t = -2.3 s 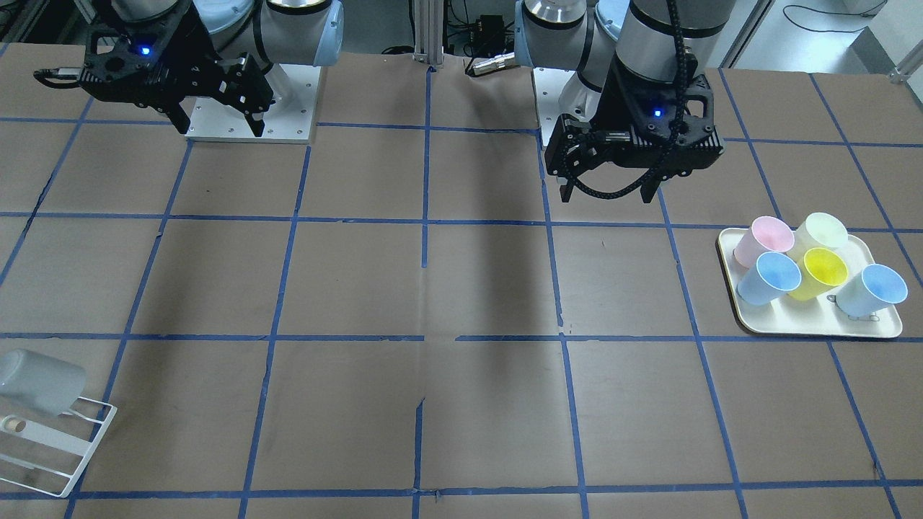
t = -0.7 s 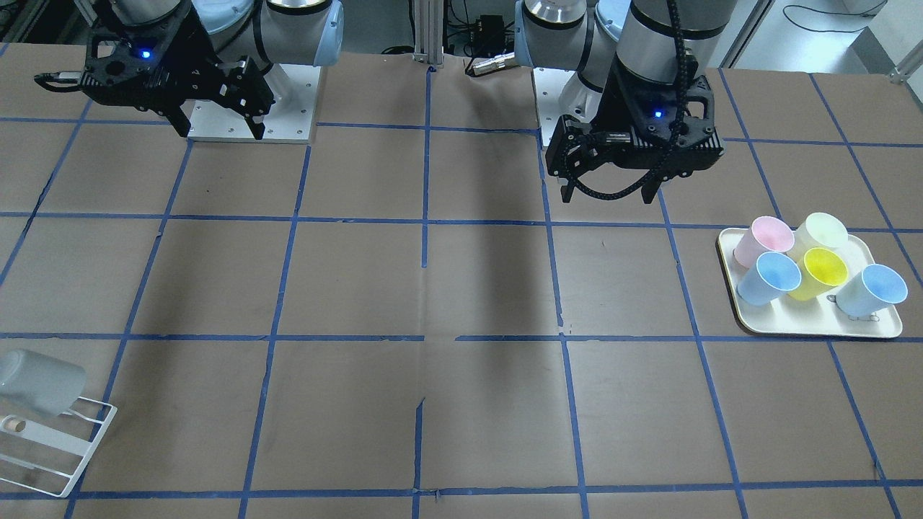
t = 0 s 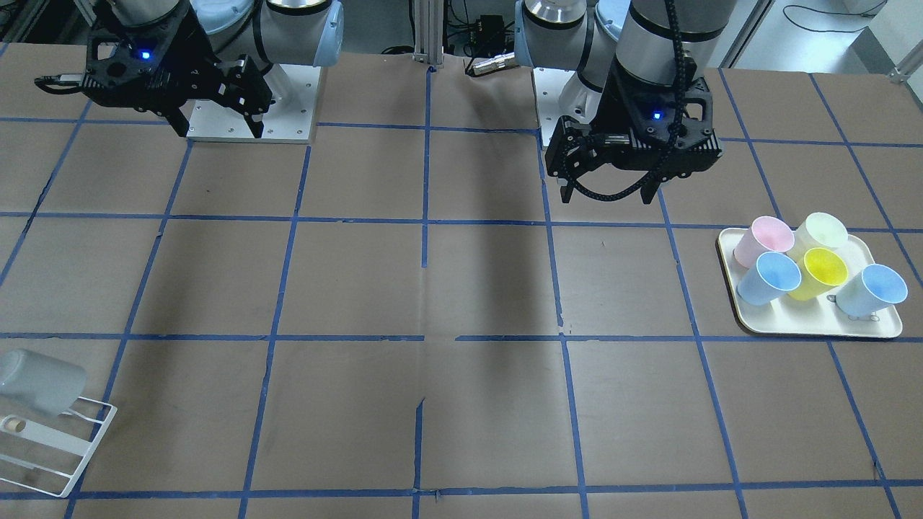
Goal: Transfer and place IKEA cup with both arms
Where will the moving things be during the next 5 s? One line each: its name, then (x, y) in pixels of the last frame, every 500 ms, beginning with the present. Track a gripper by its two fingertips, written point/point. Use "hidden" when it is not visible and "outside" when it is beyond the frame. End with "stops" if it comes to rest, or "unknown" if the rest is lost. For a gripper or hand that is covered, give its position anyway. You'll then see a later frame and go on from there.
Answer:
robot's right gripper: (257, 134)/(189, 133) (212, 161)/(139, 171) (134, 218)/(57, 240) (93, 270)/(16, 304) (61, 303)/outside (63, 323)/outside (58, 339)/outside (61, 348)/outside (65, 351)/outside (60, 356)/(8, 388) (52, 356)/outside

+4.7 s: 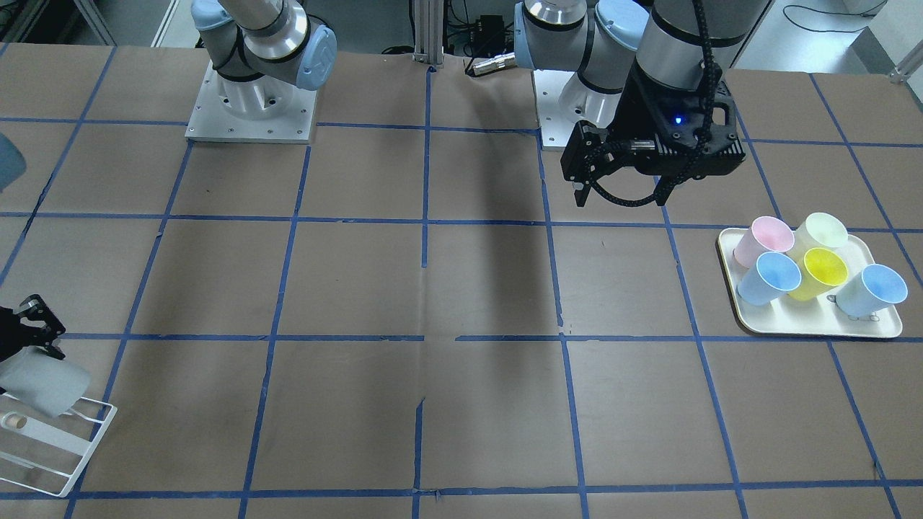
pale grey plastic cup: (42, 382) (29, 381) (17, 362) (21, 324) (24, 285) (138, 234) (239, 187) (292, 154) (335, 132) (351, 144) (366, 152)
robot's left gripper: (654, 201)/(582, 202) (654, 202)/(582, 202) (654, 202)/(582, 203) (652, 204)/(581, 204) (644, 210)/(580, 206) (631, 210)/(582, 199) (596, 208)/(563, 187) (547, 204)/(532, 174) (487, 197)/(479, 156) (441, 166)/(428, 116) (415, 144)/(398, 83)
robot's right gripper: (59, 356)/(8, 387) (42, 355)/outside (30, 334)/outside (6, 300)/outside (27, 257)/outside (156, 213)/(118, 253) (246, 148)/(227, 197) (305, 109)/(296, 164) (329, 95)/(326, 151) (344, 112)/(342, 166) (358, 118)/(356, 171)

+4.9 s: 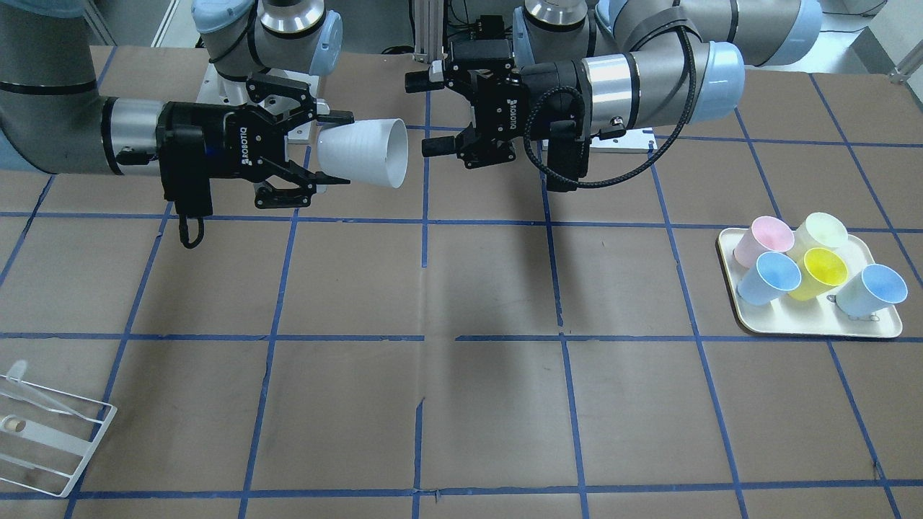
pale grey plastic cup: (363, 153) (375, 149) (385, 146) (387, 143) (387, 140) (458, 169) (532, 198) (610, 222) (733, 191) (823, 178) (859, 196)
robot's left gripper: (420, 146)/(404, 87) (407, 139)/(389, 75) (395, 131)/(384, 93) (388, 120)/(387, 116) (389, 117)/(388, 114) (406, 138)/(405, 136) (479, 208)/(477, 207) (590, 208)/(588, 208) (727, 170)/(725, 169) (818, 147)/(816, 146) (872, 157)/(870, 157)
robot's right gripper: (353, 118)/(351, 172) (369, 115)/(367, 168) (375, 112)/(373, 164) (376, 111)/(375, 163) (376, 109)/(374, 167) (361, 104)/(357, 172) (315, 103)/(307, 163) (291, 102)/(264, 145) (259, 115)/(209, 132) (267, 138)/(202, 130) (273, 144)/(207, 128)

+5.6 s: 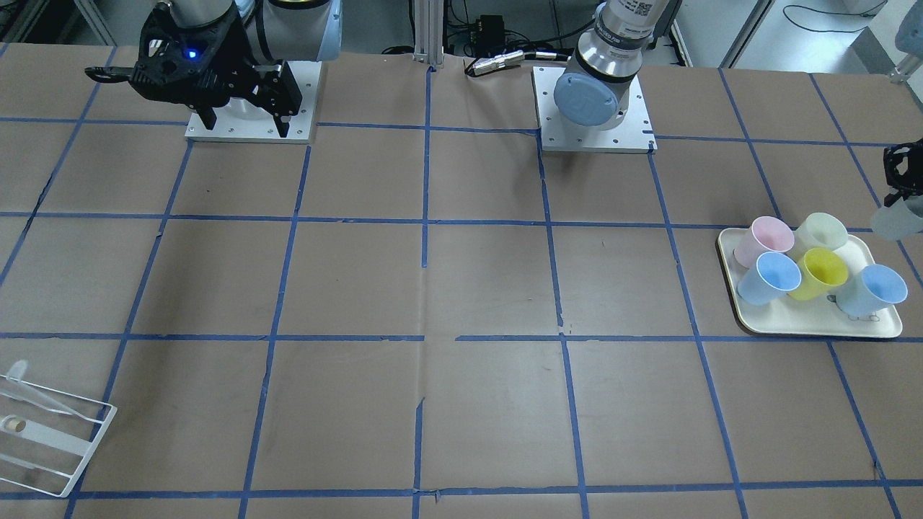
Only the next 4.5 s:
pale grey plastic cup: (901, 218) (887, 226) (873, 235) (861, 242) stops
robot's left gripper: (889, 204)/(887, 203) (868, 228)/(866, 228) (856, 238)/(854, 237) (884, 240)/(847, 226) outside/(879, 206) (908, 216)/(859, 196) (826, 206)/(777, 185) (710, 181)/(655, 168) (633, 157)/(568, 153) (642, 158)/(574, 160)

